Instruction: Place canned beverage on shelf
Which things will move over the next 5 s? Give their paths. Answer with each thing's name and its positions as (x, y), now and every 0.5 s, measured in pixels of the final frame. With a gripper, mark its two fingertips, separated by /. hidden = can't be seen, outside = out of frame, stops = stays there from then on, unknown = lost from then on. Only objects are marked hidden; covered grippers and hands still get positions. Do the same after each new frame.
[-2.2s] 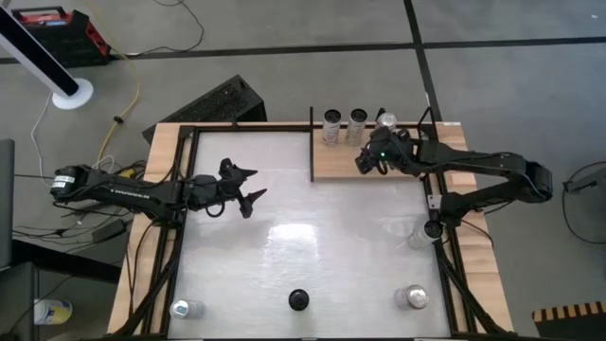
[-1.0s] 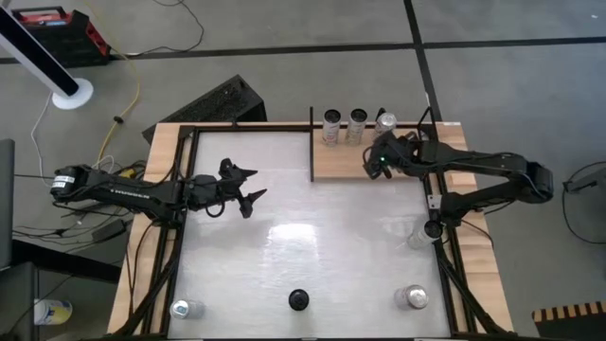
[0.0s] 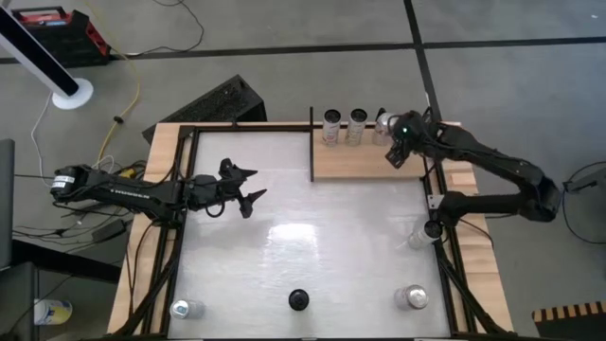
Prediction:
robot's right gripper: (395, 144)/(407, 132) (400, 140)/(411, 128) (401, 141)/(412, 130) (401, 142)/(412, 130) (400, 143)/(412, 131) (400, 134)/(413, 121) (386, 150)/(398, 137) (394, 152)/(396, 150) (400, 149)/(400, 149) (405, 148)/(406, 148) (412, 144)/(412, 144)

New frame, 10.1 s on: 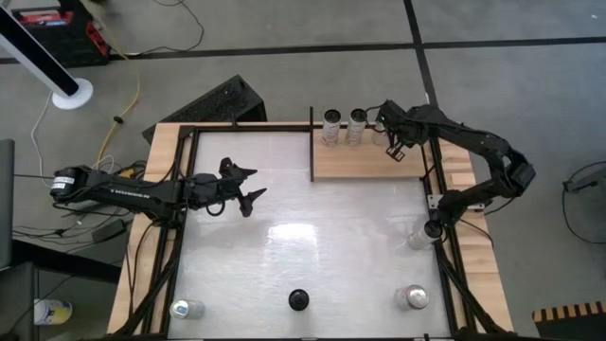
robot's left gripper: (258, 171)/(267, 188) (264, 175)/(270, 193) (261, 212)/(256, 234) (256, 245)/(249, 270) (237, 265)/(243, 288) (197, 288)/(214, 303) (185, 299)/(198, 317) (181, 295)/(195, 314) (180, 301)/(191, 320) (177, 306)/(186, 320) (188, 299)/(197, 313)
robot's right gripper: (410, 138)/(410, 137) (401, 141)/(401, 140) (392, 151)/(393, 151) (382, 163)/(383, 163) (380, 171)/(380, 171) (380, 173)/(380, 172) stops

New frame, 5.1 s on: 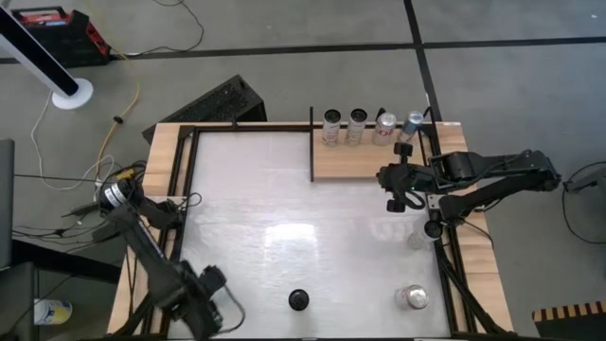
robot's left gripper: (197, 292)/(206, 306) (248, 244)/(257, 256) (271, 199)/(282, 206) (281, 198)/(292, 206) (285, 203)/(297, 214) (288, 202)/(300, 214) (272, 176)/(278, 194) (268, 183)/(273, 201) (252, 183)/(255, 200) (242, 187)/(248, 199) (240, 190)/(246, 201)
robot's right gripper: (377, 175)/(377, 174) (389, 175)/(389, 174) (393, 179)/(393, 178) (392, 179)/(392, 178) (392, 179)/(393, 178) (392, 179)/(392, 178) (378, 186)/(378, 185) (339, 201)/(339, 200) (318, 196)/(317, 194) (314, 222)/(313, 210) (298, 220)/(300, 195)

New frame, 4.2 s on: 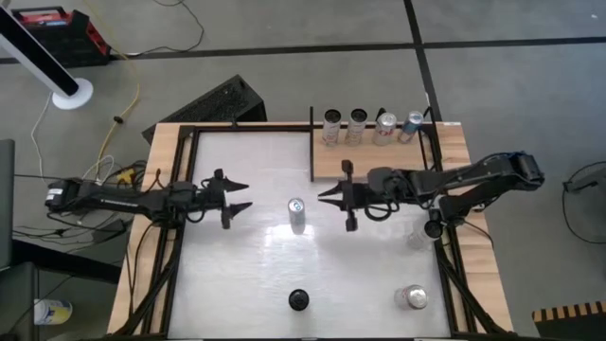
robot's right gripper: (318, 200)/(318, 196) (307, 227)/(305, 209) (290, 216)/(295, 191) (289, 212)/(301, 191) (290, 215)/(301, 193) (291, 215)/(301, 194) (291, 215)/(301, 193) (292, 213)/(303, 192) (289, 207)/(302, 188) (289, 207)/(301, 188) (292, 214)/(301, 192)

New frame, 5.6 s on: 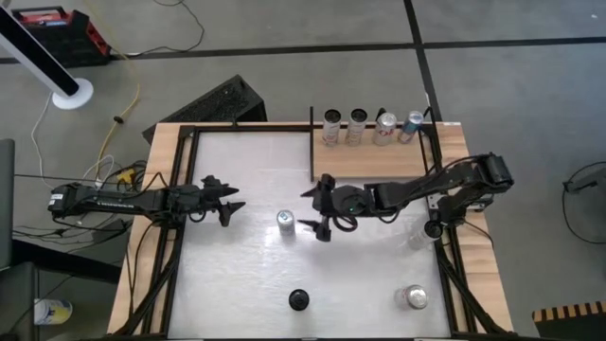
slim silver and light blue can: (286, 224) (286, 224) (286, 224) (286, 224) (302, 214) (341, 191) (381, 169) (403, 155) (413, 147) stops
robot's right gripper: (298, 220)/(301, 195) (291, 233)/(287, 208) (288, 230)/(284, 205) (283, 231)/(279, 208) (285, 228)/(282, 211) (309, 206)/(308, 189) (378, 171)/(385, 156) (399, 153)/(410, 142) (406, 142)/(419, 134) stops

